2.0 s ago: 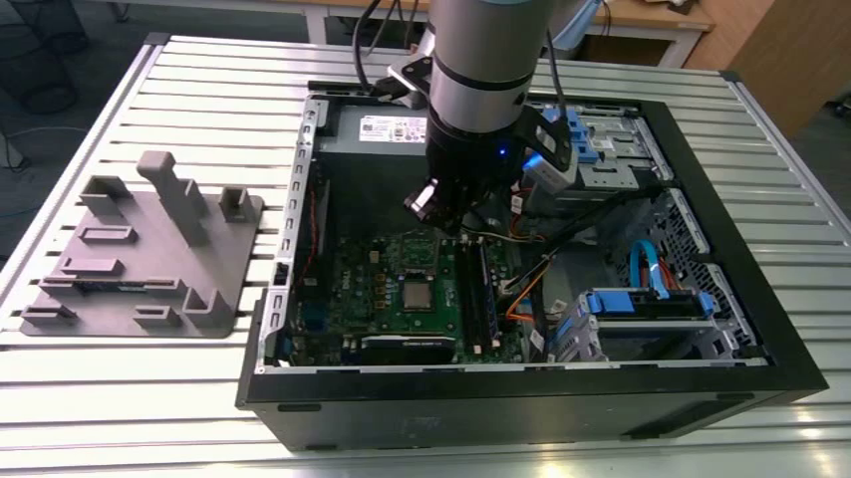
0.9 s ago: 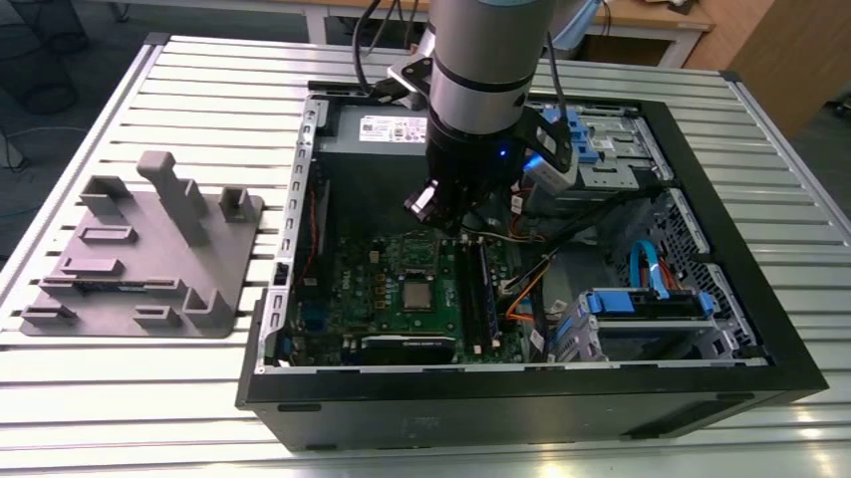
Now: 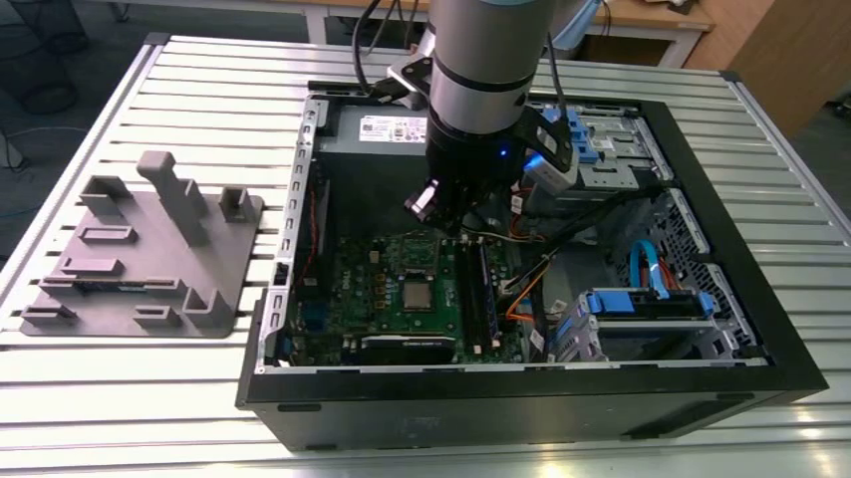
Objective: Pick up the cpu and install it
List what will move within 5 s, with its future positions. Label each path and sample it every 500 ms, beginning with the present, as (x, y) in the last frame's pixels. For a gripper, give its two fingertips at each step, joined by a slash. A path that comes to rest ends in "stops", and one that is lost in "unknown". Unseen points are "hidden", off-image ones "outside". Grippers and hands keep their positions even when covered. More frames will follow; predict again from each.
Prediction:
metal CPU socket retention bracket: (418, 251) (418, 252) (418, 253) (418, 254) (418, 255) (418, 256) (418, 257) (418, 260) (418, 264) (418, 269) (417, 277)
gripper: (454, 240)/(454, 240) (455, 241)/(454, 241) (455, 242)/(454, 242) (455, 243)/(454, 244) (455, 245)/(454, 245) (455, 246)/(454, 247) (455, 249)/(455, 249) (455, 253)/(455, 253) (456, 257)/(455, 257) (456, 262)/(456, 262) (457, 265)/(456, 265)

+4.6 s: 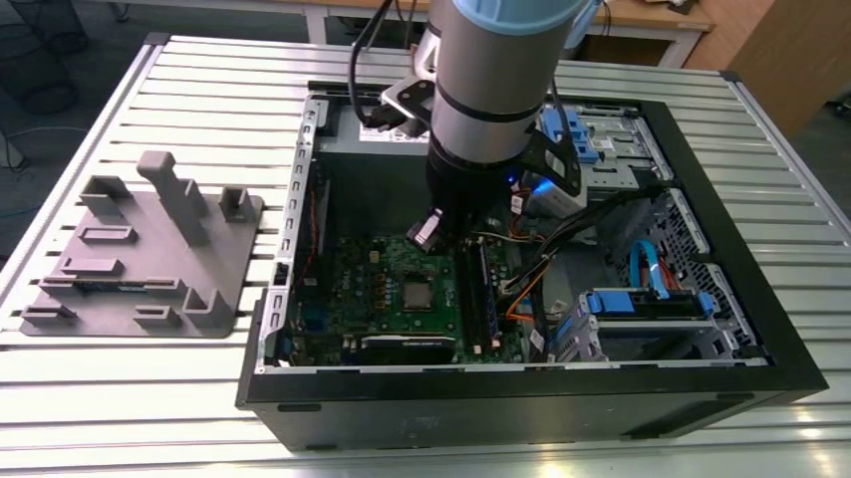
metal CPU socket retention bracket: (418, 270) (417, 279) (417, 288) (416, 296) stops

